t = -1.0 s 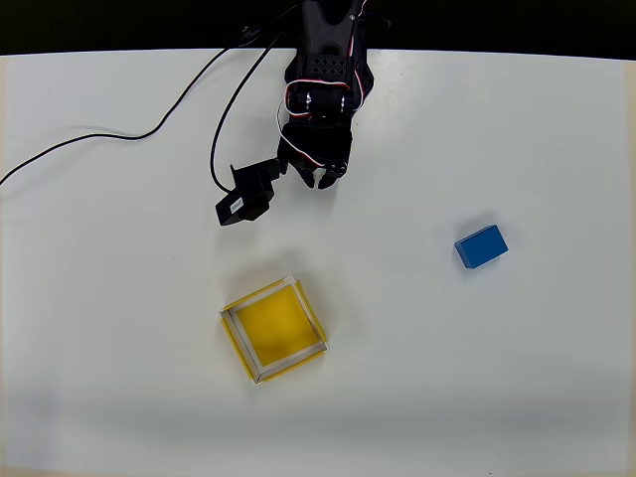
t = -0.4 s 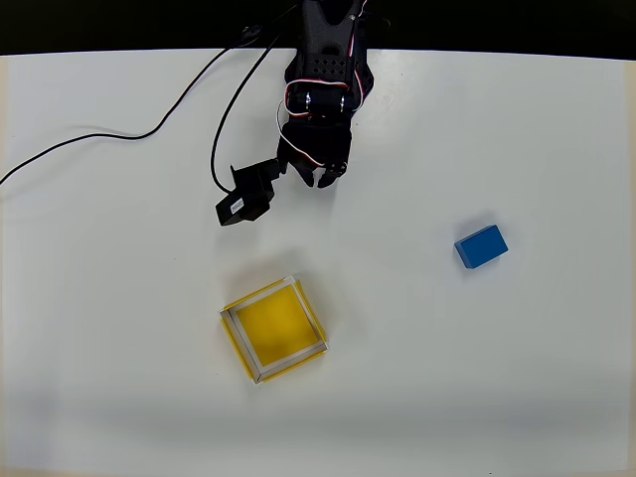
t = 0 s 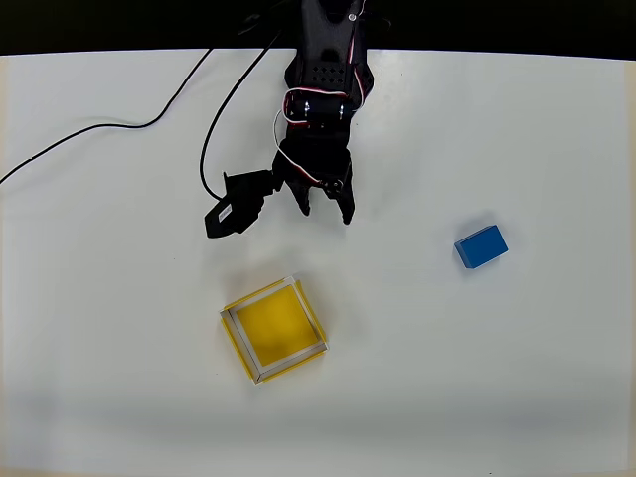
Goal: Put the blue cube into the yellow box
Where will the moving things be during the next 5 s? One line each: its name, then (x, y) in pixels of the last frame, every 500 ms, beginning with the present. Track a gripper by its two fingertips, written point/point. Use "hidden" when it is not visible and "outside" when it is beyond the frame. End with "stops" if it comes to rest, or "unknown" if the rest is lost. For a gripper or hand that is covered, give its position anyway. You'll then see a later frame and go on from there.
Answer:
blue cube: (481, 246) (481, 246) (481, 246) hidden hidden (482, 250) (483, 254) hidden (464, 286) (405, 313) (296, 345)
gripper: (308, 214)/(338, 222) (336, 268)/(393, 295) (402, 278)/(446, 322) (445, 251)/(485, 293) (459, 238)/(496, 281) (473, 238)/(509, 276) (469, 242)/(497, 269) (470, 248)/(490, 263) (451, 268)/(474, 280) (402, 308)/(430, 317) (260, 353)/(287, 367)

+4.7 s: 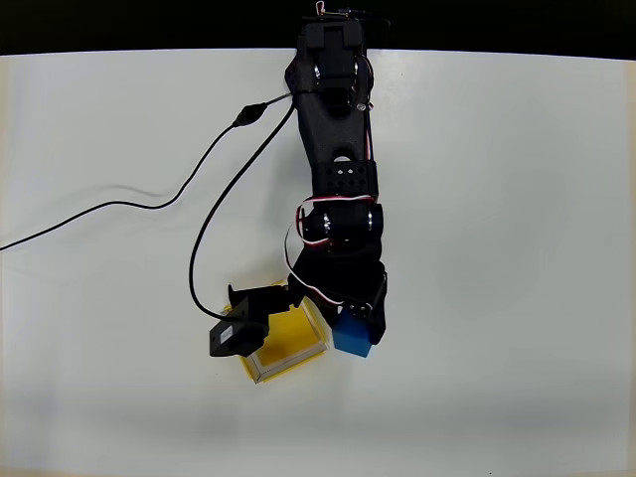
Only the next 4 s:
blue cube: (354, 332) (257, 354) (260, 343) (277, 329) stops
gripper: (336, 332)/(364, 343) (234, 353)/(258, 369) (250, 336)/(273, 351) (254, 325)/(285, 345) (253, 340)/(286, 352) (292, 251)/(293, 251) (302, 204)/(302, 204) (306, 183)/(306, 183) (306, 183)/(306, 183)

